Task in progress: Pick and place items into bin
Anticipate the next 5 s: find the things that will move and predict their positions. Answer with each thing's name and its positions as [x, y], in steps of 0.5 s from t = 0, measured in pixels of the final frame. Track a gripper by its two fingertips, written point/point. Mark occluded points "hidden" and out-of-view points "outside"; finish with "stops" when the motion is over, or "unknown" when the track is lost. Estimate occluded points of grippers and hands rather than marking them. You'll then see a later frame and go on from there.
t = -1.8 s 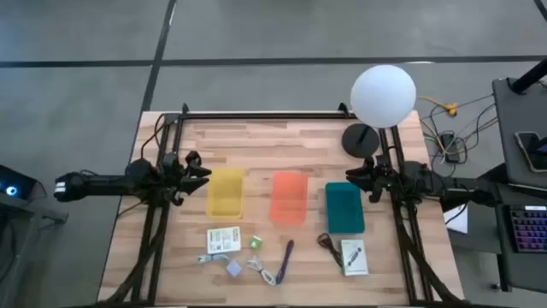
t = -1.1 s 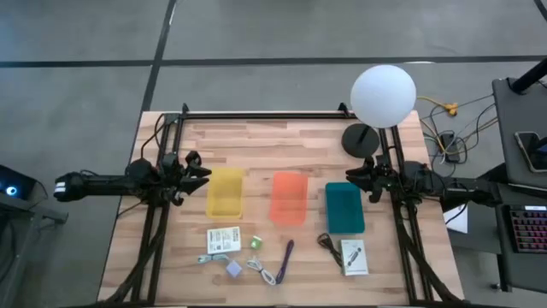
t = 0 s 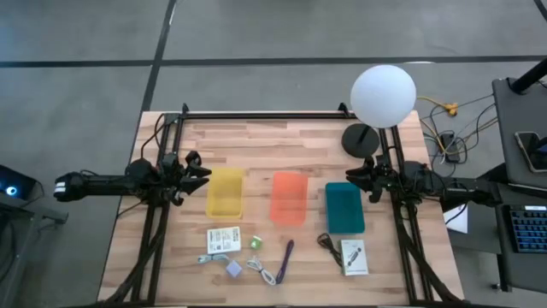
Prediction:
robot's left gripper: [213, 173]/[210, 179] [213, 173]/[210, 179] [213, 173]/[210, 179] [206, 169]/[203, 175] [190, 164]/[184, 168] [209, 181]/[204, 187] [203, 182]/[199, 188] stops
robot's right gripper: [345, 177]/[344, 173] [345, 177]/[344, 173] [349, 175]/[347, 173] [325, 183]/[324, 181] [281, 196]/[283, 195] [265, 217]/[267, 214] [274, 233]/[268, 223] [261, 249]/[252, 238] [259, 247]/[250, 236] [260, 248]/[251, 238] [259, 248]/[253, 242]

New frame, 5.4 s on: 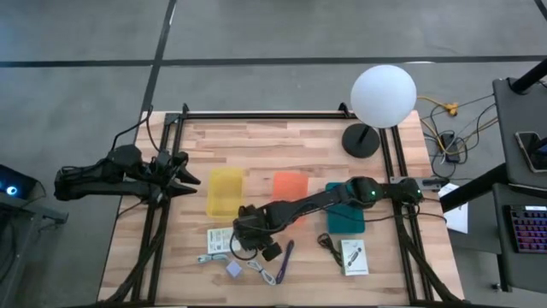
robot's left gripper: [203, 184]/[200, 191] [204, 183]/[201, 189] [204, 183]/[201, 189] [204, 183]/[201, 189] [204, 183]/[201, 189] [204, 183]/[201, 189] [203, 182]/[200, 189] [201, 174]/[197, 180] [207, 193]/[204, 199] [215, 215]/[214, 219] [220, 245]/[220, 245]
robot's right gripper: [254, 242]/[250, 235] [252, 225]/[252, 216] [253, 222]/[254, 214] [280, 213]/[282, 205] [289, 208]/[290, 201] [286, 192]/[286, 183] [286, 204]/[287, 192] [270, 240]/[268, 227] [255, 256]/[256, 242] [261, 276]/[263, 262] [270, 273]/[271, 259]

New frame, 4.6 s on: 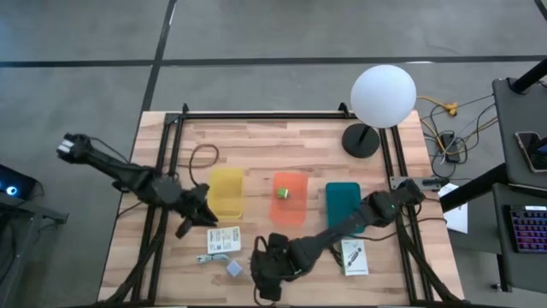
lavender cube charger: [233, 269] [233, 269] [234, 268] [236, 268] [237, 267] [241, 266] [245, 266] [246, 266] [245, 265] [245, 265] hidden
bundled light blue cable: [213, 258] [213, 258] [216, 258] [219, 258] [222, 258] [224, 258] [225, 258] [225, 258] [225, 258] [225, 258] hidden
robot's left gripper: [216, 220]/[215, 223] [219, 252]/[219, 252] [219, 274]/[219, 274] [224, 276]/[224, 276] [237, 272]/[237, 272] [240, 270]/[240, 270] [241, 272]/[241, 272] [237, 276]/[237, 276] [238, 274]/[238, 274] [243, 272]/[243, 272] [246, 273]/[246, 273]
robot's right gripper: [264, 277]/[266, 263] [270, 272]/[271, 260] [248, 272]/[248, 271] [244, 262]/[244, 261] [248, 261]/[248, 258] [255, 264]/[255, 258] [270, 251]/[270, 244] [258, 268]/[255, 257] [258, 264]/[257, 258] [255, 267]/[254, 261] [241, 272]/[240, 265]

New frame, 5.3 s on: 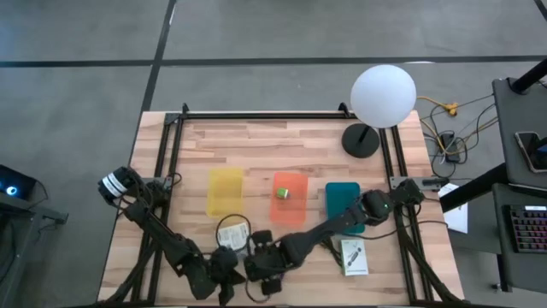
robot's left gripper: [246, 280]/[246, 280] [241, 275]/[241, 275] [239, 273]/[239, 273] [235, 267]/[235, 267] [235, 266]/[235, 266] [235, 263]/[235, 263] [228, 245]/[228, 245] stops
robot's right gripper: [258, 270]/[256, 264] [259, 276]/[255, 260] [255, 276]/[251, 257] [257, 276]/[254, 258] [258, 277]/[255, 262] [257, 273]/[255, 262] [256, 249]/[258, 236] [284, 208]/[285, 197] [287, 211]/[287, 197] [293, 241]/[285, 225] [293, 267]/[283, 255]

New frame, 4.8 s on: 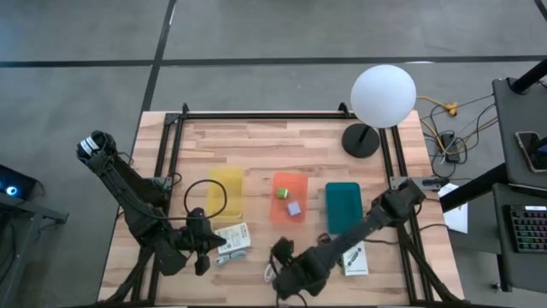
bundled purple cable: hidden [285, 262] [285, 262] [285, 262] [277, 261] [268, 260] [246, 232] [226, 194] [221, 183] [217, 177] [214, 175]
robot's left gripper: [226, 241]/[226, 241] [227, 242]/[227, 242] [227, 242]/[227, 242] [227, 242]/[227, 242] [227, 243]/[227, 243] [227, 243]/[227, 243] [223, 236]/[223, 236] [212, 222]/[212, 222] [213, 223]/[213, 223] [207, 206]/[210, 212] [203, 197]/[206, 200]
robot's right gripper: [295, 271]/[284, 258] [289, 260]/[280, 249] [295, 254]/[287, 244] [290, 263]/[282, 254] [288, 264]/[283, 258] [281, 260]/[281, 260] [243, 238]/[243, 238] [222, 194]/[222, 194] [220, 186]/[220, 186] [214, 182]/[214, 182] [211, 179]/[211, 179]

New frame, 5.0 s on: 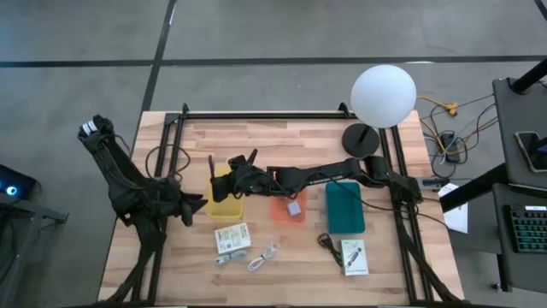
bundled purple cable: [214, 175] [221, 181] [226, 188] [225, 192] [224, 196] [224, 196] [224, 196] [224, 196] [224, 196] [224, 196] hidden
robot's left gripper: [203, 197]/[206, 200] [202, 194]/[205, 197] [201, 194]/[205, 198] [201, 194]/[205, 198] [203, 201]/[206, 205] [206, 207]/[209, 211] [209, 212]/[211, 216] [209, 212]/[212, 216] [209, 212]/[212, 216] [209, 210]/[212, 214] [203, 201]/[205, 206]
robot's right gripper: [211, 179]/[211, 179] [219, 183]/[219, 183] [223, 188]/[224, 188] [215, 187]/[222, 186] [243, 207]/[246, 196] [272, 261]/[265, 251] [260, 270]/[254, 260] [265, 266]/[260, 256] [266, 262]/[264, 258] [246, 247]/[246, 246] [220, 195]/[221, 195]

